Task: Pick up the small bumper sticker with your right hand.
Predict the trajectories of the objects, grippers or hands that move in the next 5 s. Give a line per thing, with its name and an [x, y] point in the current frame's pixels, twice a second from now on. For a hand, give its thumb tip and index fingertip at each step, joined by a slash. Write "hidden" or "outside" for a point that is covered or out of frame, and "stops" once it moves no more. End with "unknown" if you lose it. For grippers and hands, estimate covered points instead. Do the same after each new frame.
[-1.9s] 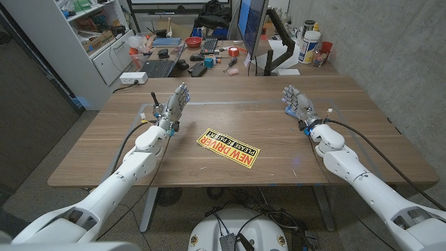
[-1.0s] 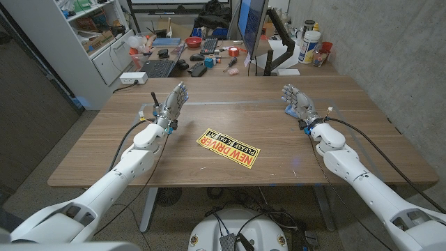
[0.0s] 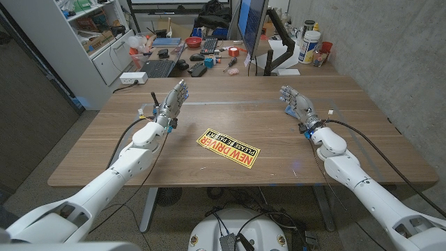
left hand: [187, 95]/[183, 80] [186, 94]/[182, 79] [187, 94]/[183, 79] [188, 94]/[184, 79] [188, 94]/[185, 79] [189, 93]/[186, 78] [189, 92]/[187, 77] [190, 91]/[188, 76] stops
right hand: [280, 99]/[282, 88] [277, 98]/[279, 88] [275, 98]/[276, 88] [272, 99]/[273, 88] [270, 99]/[270, 89] [267, 99]/[266, 90] [263, 100]/[261, 91] [260, 102]/[257, 93] [257, 107]/[252, 96] [254, 111]/[248, 98] [249, 116]/[243, 101]

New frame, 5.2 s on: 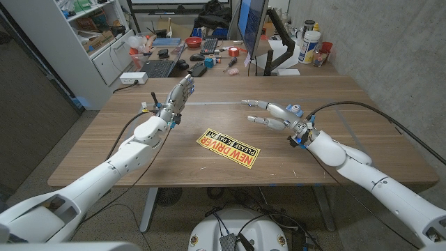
left hand: [192, 90]/[190, 75] [193, 89]/[191, 73] [194, 88]/[192, 72] [195, 87]/[193, 71] [196, 86]/[194, 70] [197, 85]/[196, 69] stops
right hand: [247, 118]/[241, 102] [243, 123]/[236, 105] [241, 127]/[233, 109] [239, 131]/[231, 113] [236, 135]/[228, 117] [234, 138]/[224, 121] [232, 142]/[221, 126] [230, 145]/[219, 130] [230, 148]/[218, 133] [229, 150]/[217, 135] [230, 151]/[217, 137]

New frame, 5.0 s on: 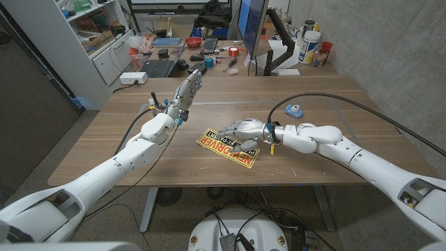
right hand: [230, 151]/[217, 137] [230, 153]/[218, 139] [231, 154]/[219, 141] [230, 153]/[219, 142] [229, 151]/[219, 143] [232, 147]/[222, 142] [234, 146]/[224, 143] [235, 147]/[227, 145] [236, 147]/[229, 146] [238, 146]/[231, 145] [239, 144]/[232, 143]

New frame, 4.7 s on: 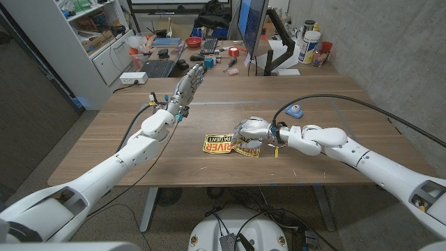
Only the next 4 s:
yellow bumper sticker: [232, 144] [233, 143] [233, 141] [234, 139] [235, 136] [236, 132] [238, 127] [239, 121] [241, 116]
left hand: [201, 80]/[199, 65] [201, 80]/[199, 64] [202, 79]/[200, 63] [203, 77]/[200, 62] [204, 76]/[201, 61] [205, 74]/[202, 59] stops
right hand: [238, 145]/[231, 144] [239, 143]/[232, 142] [240, 140]/[233, 139] [240, 138]/[233, 136] [241, 135]/[234, 133] [242, 130]/[235, 128] [243, 125]/[236, 122] [245, 119]/[237, 116] [246, 114]/[238, 111]

